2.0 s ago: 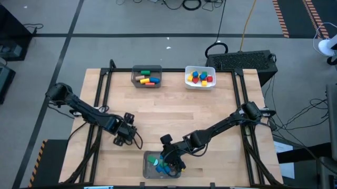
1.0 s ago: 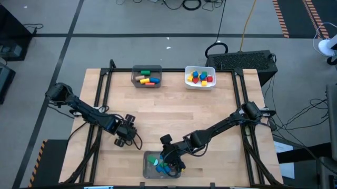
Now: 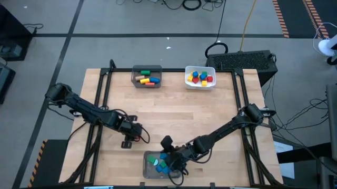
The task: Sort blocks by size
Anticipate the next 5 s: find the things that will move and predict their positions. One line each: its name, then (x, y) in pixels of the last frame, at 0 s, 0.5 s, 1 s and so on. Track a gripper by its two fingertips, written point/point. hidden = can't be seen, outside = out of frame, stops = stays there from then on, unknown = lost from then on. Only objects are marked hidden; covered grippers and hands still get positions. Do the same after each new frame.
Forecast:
red block: (137, 138) (144, 139) (148, 141) (152, 142) (155, 144) (157, 147) (157, 151) (161, 160) (163, 161) stops
robot's left gripper: (137, 133)/(136, 138) (144, 137)/(143, 142) (148, 139)/(146, 143) (153, 139)/(151, 144) (157, 142)/(155, 147) (159, 145)/(157, 150) (160, 144)/(156, 151) (157, 132)/(154, 140) (151, 129)/(149, 138) stops
robot's right gripper: (164, 157)/(160, 152) (162, 151)/(160, 147) (160, 151)/(158, 147) (158, 147)/(156, 143) (157, 147)/(154, 143) (157, 147)/(155, 143) (157, 146)/(156, 144) (159, 161)/(158, 158) (164, 161)/(162, 158) (165, 163)/(163, 159) (164, 159)/(162, 154)

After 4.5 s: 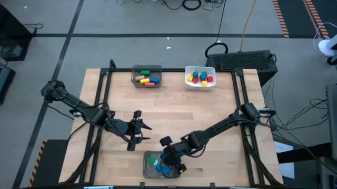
robot's left gripper: (152, 130)/(151, 138) (153, 130)/(151, 139) (147, 129)/(146, 138) (140, 122)/(140, 131) (147, 111)/(147, 120) (148, 101)/(149, 110) (148, 99)/(149, 107) (146, 93)/(148, 100) (144, 94)/(147, 100) (137, 94)/(139, 101) (135, 98)/(136, 105)
robot's right gripper: (165, 163)/(163, 159) (164, 159)/(162, 154) (164, 155)/(163, 153) (168, 142)/(168, 142) (168, 120)/(168, 120) (175, 103)/(175, 103) (189, 104)/(189, 104) (199, 101)/(199, 101) (209, 102)/(209, 102) (212, 103)/(212, 103) (212, 104)/(212, 104)

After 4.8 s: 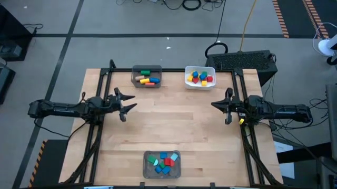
robot's left gripper: (136, 97)/(137, 104) (132, 99)/(134, 105) (132, 101)/(133, 107) (133, 105)/(133, 108) (133, 107)/(133, 107) (133, 107)/(133, 107) (132, 105)/(132, 105) stops

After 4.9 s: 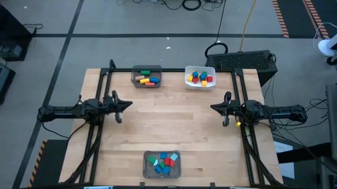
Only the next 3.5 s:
robot's left gripper: (133, 104)/(133, 104) (134, 109)/(134, 109) stops

